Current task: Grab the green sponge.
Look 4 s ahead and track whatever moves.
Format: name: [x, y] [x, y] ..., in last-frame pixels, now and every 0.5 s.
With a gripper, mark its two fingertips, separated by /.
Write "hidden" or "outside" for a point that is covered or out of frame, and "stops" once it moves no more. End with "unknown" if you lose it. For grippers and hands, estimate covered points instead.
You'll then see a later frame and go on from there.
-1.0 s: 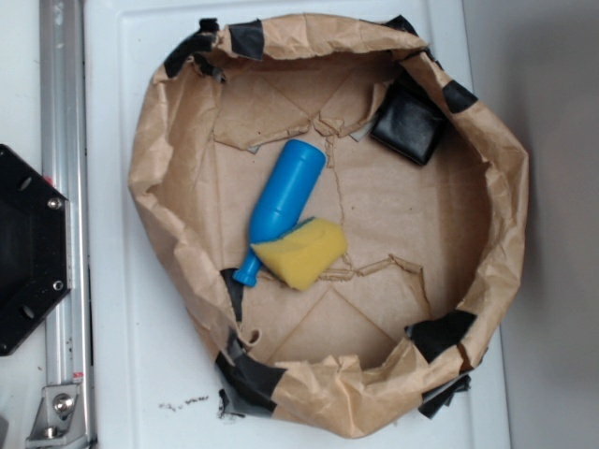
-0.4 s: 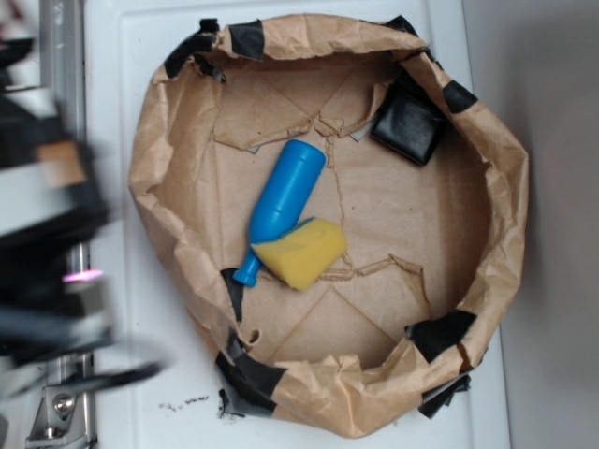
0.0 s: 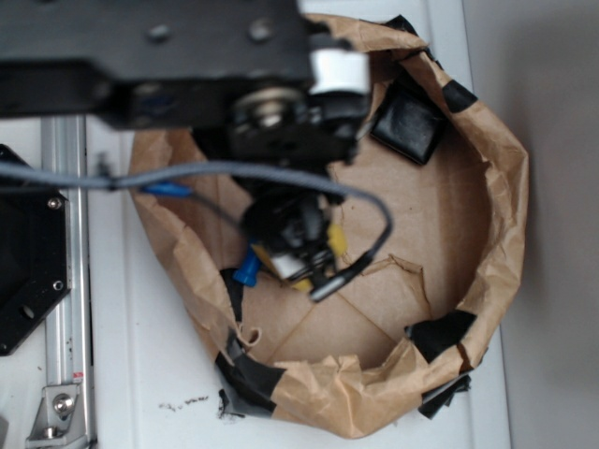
yellow and green sponge: [300, 253] [297, 261] [292, 258] [288, 234] [284, 227] [284, 225] [288, 224] [300, 222] [312, 219]
blue plastic bottle: [282, 203] [248, 197] [214, 191] stops
black robot gripper: [234, 168]/[273, 243] [301, 204]/[341, 264] [324, 241]/[350, 290] [356, 250]/[368, 273] [358, 231]/[367, 254] [332, 178]/[310, 245] [297, 181]/[272, 249] [303, 188]/[287, 246] [309, 195]/[302, 243]

